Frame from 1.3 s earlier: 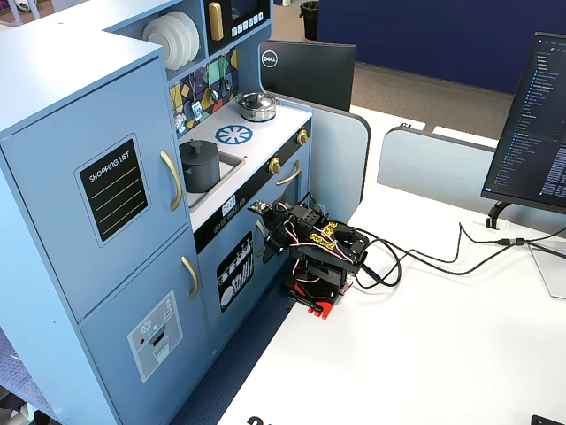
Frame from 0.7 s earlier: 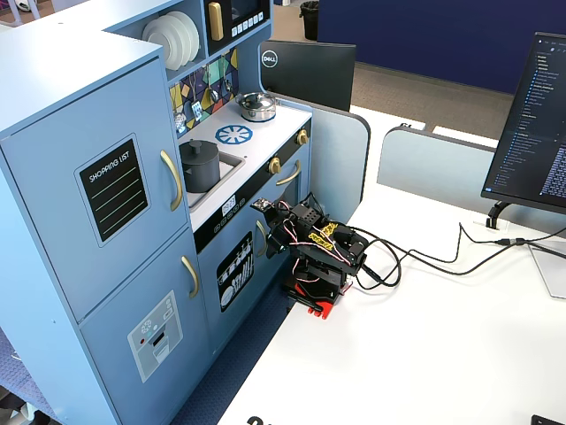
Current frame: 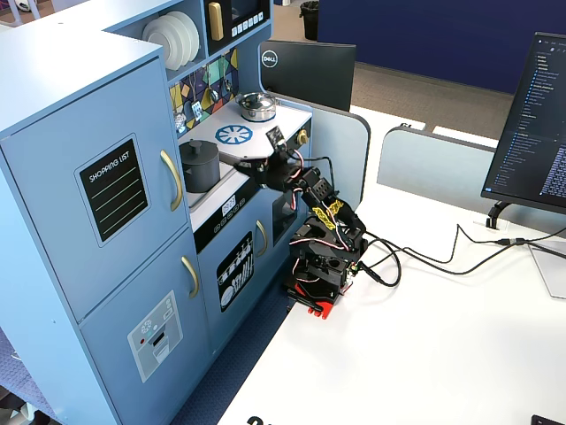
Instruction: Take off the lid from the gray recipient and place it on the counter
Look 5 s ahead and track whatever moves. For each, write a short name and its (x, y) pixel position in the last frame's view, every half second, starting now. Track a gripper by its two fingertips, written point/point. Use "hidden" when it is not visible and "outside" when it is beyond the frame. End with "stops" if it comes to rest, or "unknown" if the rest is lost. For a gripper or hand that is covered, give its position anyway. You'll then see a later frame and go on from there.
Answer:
gray pot lid: (198, 151) (198, 151) (198, 151) (198, 151) (198, 151) (199, 141) (244, 126) (253, 130) (251, 140) (249, 145) (249, 145)
black robot gripper: (233, 166)/(236, 164) (217, 160)/(224, 154) (200, 154)/(212, 144) (189, 153)/(201, 142) (187, 150)/(193, 143) (190, 137)/(195, 132) (237, 120)/(242, 118) (248, 125)/(254, 123) (247, 135)/(253, 133) (248, 153)/(254, 151) (253, 182)/(258, 180)

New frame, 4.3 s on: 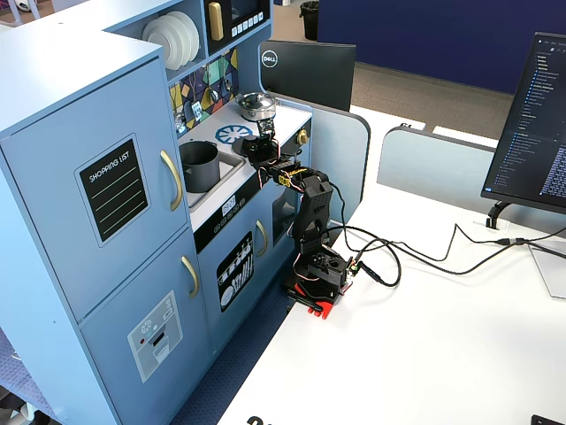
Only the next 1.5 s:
black robot gripper: (246, 141)/(253, 139) (251, 170)/(256, 169) (256, 200)/(260, 198) (261, 229)/(264, 228)

